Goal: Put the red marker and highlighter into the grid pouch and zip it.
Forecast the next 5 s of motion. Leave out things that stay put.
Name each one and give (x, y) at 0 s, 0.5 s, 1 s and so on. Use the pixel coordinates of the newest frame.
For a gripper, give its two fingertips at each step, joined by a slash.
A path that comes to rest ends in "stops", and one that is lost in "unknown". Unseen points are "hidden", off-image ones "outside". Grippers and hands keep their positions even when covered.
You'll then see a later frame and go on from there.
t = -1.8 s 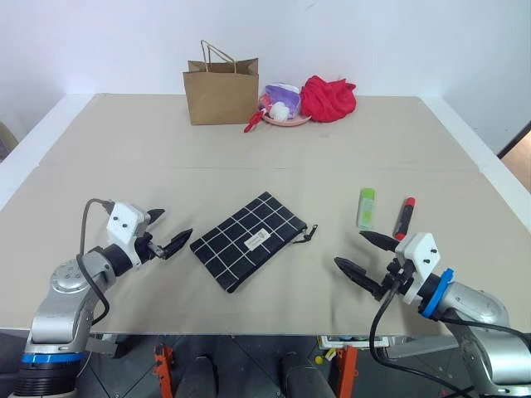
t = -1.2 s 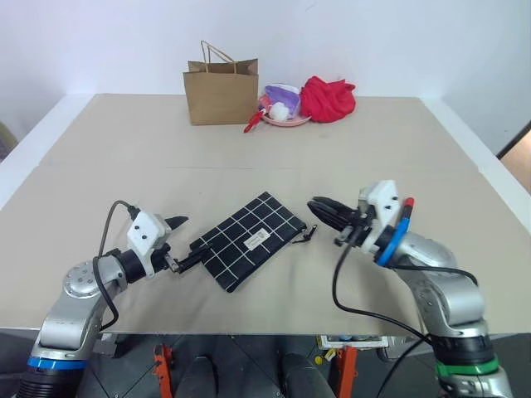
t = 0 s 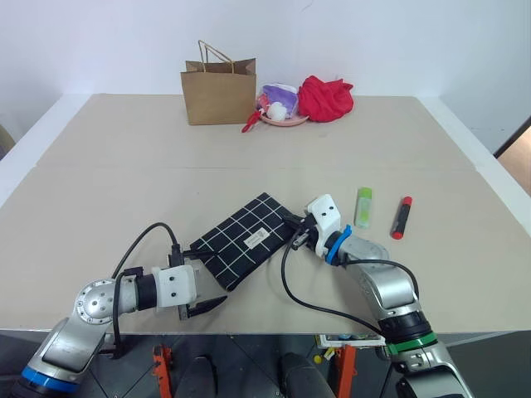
black grid pouch: (248, 241) (246, 238) (242, 226) (235, 222) (241, 223) (251, 222) (256, 221) (263, 220) (268, 218) stops
left gripper: (220, 253)/(227, 297) (231, 238)/(238, 275) (232, 241)/(234, 253) (227, 242)/(227, 246) (230, 240)/(230, 244) (233, 234)/(233, 238) (237, 233)/(237, 237) (245, 232)/(245, 236) (251, 230)/(251, 234) stops
right gripper: (282, 218)/(286, 216) (281, 217)/(285, 215) (280, 219)/(284, 216) (281, 208)/(290, 202) (295, 213)/(310, 202) (306, 228)/(314, 220) (305, 232)/(309, 228) (286, 236)/(289, 232) (280, 237)/(288, 231) (312, 238)/(331, 229) (350, 217)/(384, 210)

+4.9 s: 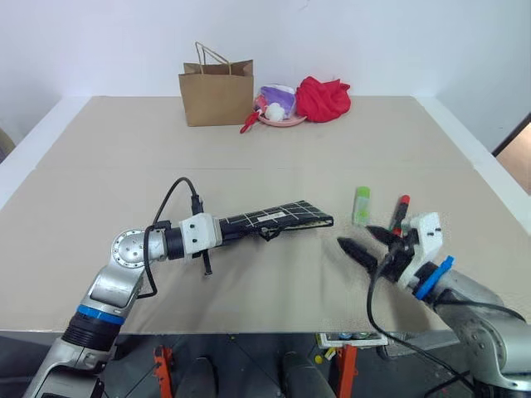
black grid pouch: (270, 219) (271, 219) (273, 220) (271, 218) (275, 220) (278, 222) (281, 224) (281, 224) (281, 224) (284, 224) (287, 225)
green highlighter: (361, 206) (367, 208) (364, 208) (360, 206) (349, 220) (338, 233) (329, 242) (324, 240) (319, 239) (306, 229) (306, 229)
red-capped black marker: (400, 216) hidden (406, 219) (413, 222) stops
right gripper: (338, 239)/(366, 227) (352, 207)/(387, 206) (346, 214)/(371, 215) (358, 221)/(372, 220) (352, 235)/(363, 227) (345, 248)/(355, 235) (341, 258)/(348, 240) (328, 252)/(336, 237) (314, 247)/(324, 234) (345, 255)/(358, 233) (383, 231)/(414, 225)

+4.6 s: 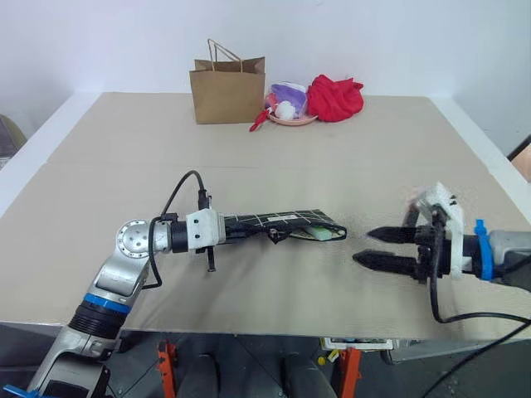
red-capped black marker: (412, 221) (412, 221) (411, 218) (383, 198) (325, 227) (330, 242) (334, 236) (310, 231) (305, 228) hidden hidden
right gripper: (353, 257)/(367, 234) (390, 224)/(426, 222) (407, 231)/(419, 230) (392, 220)/(402, 213) (351, 248)/(355, 235) (352, 260)/(358, 246) (350, 250)/(356, 239) (324, 244)/(329, 231) (331, 271)/(336, 238) (313, 264)/(317, 235) (292, 246)/(295, 232)

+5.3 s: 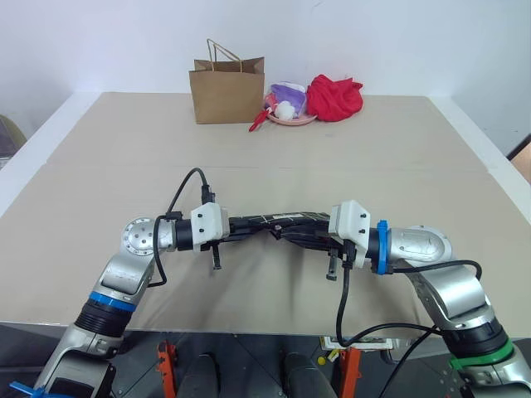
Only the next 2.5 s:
right gripper: (280, 235)/(281, 231) (295, 222)/(297, 215) (327, 222)/(329, 217) (344, 229)/(345, 224) (358, 225)/(360, 221) (367, 225)/(369, 220)

